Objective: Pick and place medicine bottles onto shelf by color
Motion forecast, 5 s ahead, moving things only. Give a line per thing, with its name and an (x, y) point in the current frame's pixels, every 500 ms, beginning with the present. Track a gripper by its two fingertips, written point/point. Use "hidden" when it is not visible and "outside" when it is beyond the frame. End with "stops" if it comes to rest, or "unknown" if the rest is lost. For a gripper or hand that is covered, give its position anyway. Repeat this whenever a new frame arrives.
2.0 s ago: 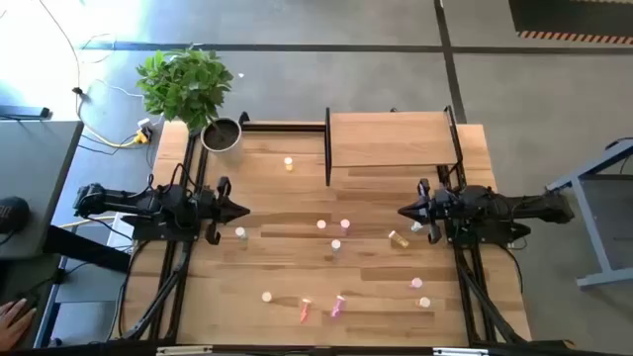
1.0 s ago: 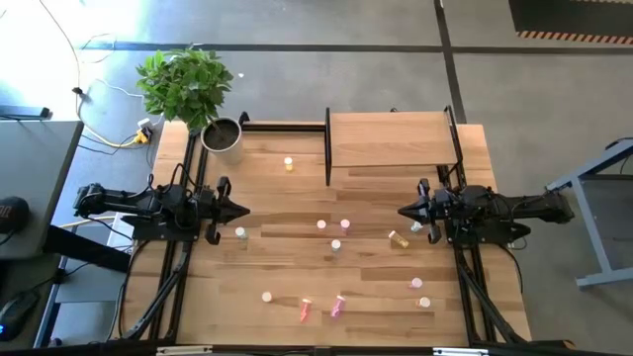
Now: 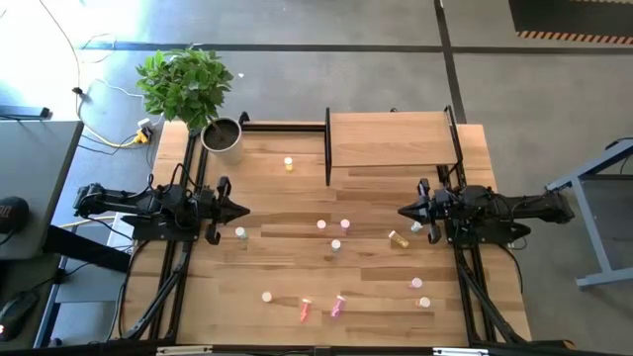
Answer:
robot's right gripper: (397, 211)/(397, 211) (397, 211)/(397, 211) (397, 211)/(397, 211) (397, 211)/(397, 211) (398, 211)/(398, 211) (397, 205)/(397, 205) (398, 204)/(398, 204) (409, 189)/(409, 189) (396, 186)/(396, 185) (374, 199)/(376, 191) (358, 221)/(360, 211)

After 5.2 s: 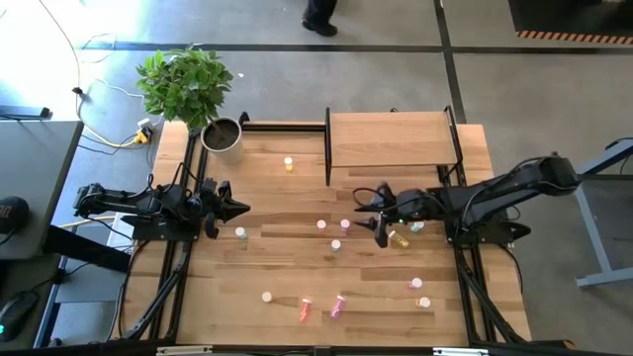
magenta bottle with white cap: (345, 227) (345, 227) (345, 227) (345, 227) (345, 227) (346, 220) (347, 198) hidden hidden hidden hidden
robot's right gripper: (352, 221)/(353, 210) (344, 223)/(345, 211) (343, 228)/(344, 217) (343, 229)/(344, 219) (343, 228)/(344, 221) (342, 224)/(343, 218) (351, 185)/(355, 180) (382, 135)/(388, 131) (419, 100)/(425, 96) (428, 104)/(434, 102) (431, 116)/(438, 115)

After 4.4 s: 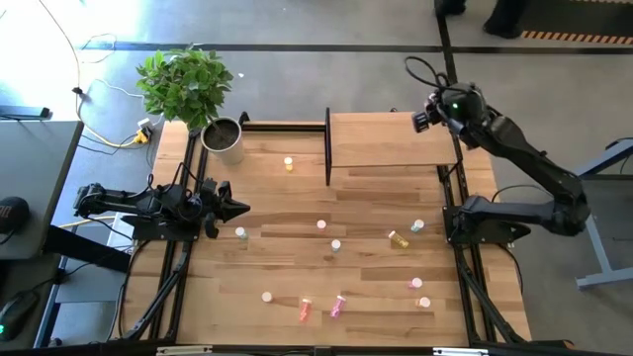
robot's left gripper: (251, 210)/(251, 210) (251, 210)/(251, 210) (251, 210)/(251, 210) (251, 210)/(251, 210) (251, 210)/(251, 210) (251, 210)/(251, 210) (251, 209)/(251, 209) (251, 206)/(250, 210) (248, 218)/(245, 224) (236, 213)/(233, 219) (245, 221)/(243, 226)
robot's right gripper: (429, 101)/(435, 98) (430, 116)/(437, 115) (431, 117)/(438, 116) (432, 117)/(438, 117) (430, 117)/(441, 117) (433, 116)/(444, 116) (430, 117)/(441, 117) (410, 130)/(421, 129) (388, 136)/(396, 134) stops

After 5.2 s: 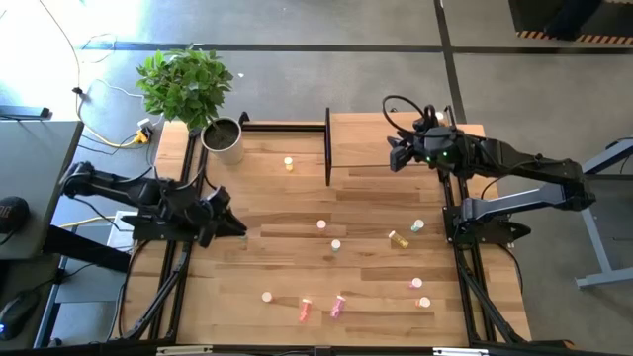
robot's left gripper: (248, 232)/(247, 236) (253, 252)/(250, 258) (253, 268)/(246, 279) (259, 278)/(252, 289) (260, 284)/(255, 295) (264, 289)/(258, 301) (268, 287)/(263, 301) (272, 294)/(266, 308) (276, 297)/(271, 312) (275, 299)/(272, 310) (280, 307)/(278, 314)
robot's right gripper: (388, 137)/(397, 132) (387, 138)/(396, 133) (387, 139)/(395, 134) (387, 139)/(395, 134) (386, 138)/(395, 133) (386, 138)/(395, 133) (384, 138)/(392, 133) (384, 138)/(392, 133) (384, 138)/(392, 133) (384, 138)/(392, 133) (378, 147)/(385, 141)

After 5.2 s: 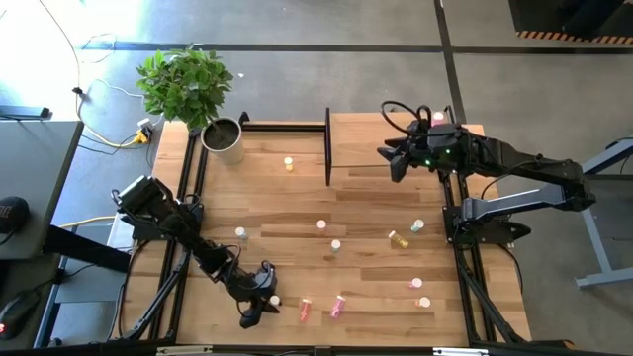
coral pink bottle with white cap: (274, 301) (295, 284) (316, 268) (335, 250) (341, 226) (347, 202) (352, 186) stops
robot's left gripper: (281, 306)/(279, 312) (291, 303)/(290, 309) (317, 288)/(315, 293) (346, 253)/(345, 259) (355, 224)/(355, 230) (360, 195)/(360, 201) (364, 191)/(364, 197) (364, 187)/(364, 193) (364, 187)/(365, 193) (361, 187)/(362, 193) (357, 187)/(357, 193)
robot's right gripper: (378, 149)/(384, 143) (373, 174)/(377, 166) (374, 202)/(377, 193) (370, 219)/(372, 209) (364, 223)/(366, 213) (368, 202)/(375, 195) (365, 193)/(373, 188) (361, 194)/(368, 188) (359, 195)/(366, 190) (366, 195)/(373, 190) (372, 184)/(377, 175)

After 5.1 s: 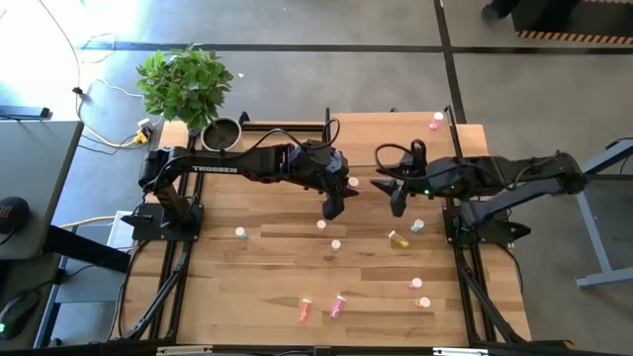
coral pink bottle with white cap: (352, 183) (352, 176) (353, 172) (353, 171) (354, 170) (354, 170) (355, 169) (359, 162) (374, 125) (374, 99) (361, 107)
robot's left gripper: (357, 187)/(357, 193) (358, 178)/(359, 184) (359, 173)/(361, 179) (361, 172)/(363, 178) (361, 170)/(363, 177) (361, 170)/(363, 177) (361, 170)/(364, 181) (356, 163)/(361, 179) (345, 148)/(351, 163) (335, 135)/(340, 148) (335, 144)/(339, 156)
robot's right gripper: (371, 179)/(376, 170) (365, 179)/(368, 161) (354, 178)/(356, 161) (352, 175)/(354, 162) (352, 173)/(354, 165) (352, 171)/(354, 164) (352, 169)/(354, 163) (358, 160)/(360, 154) (373, 121)/(376, 115) (371, 96)/(376, 92) (357, 105)/(361, 100)

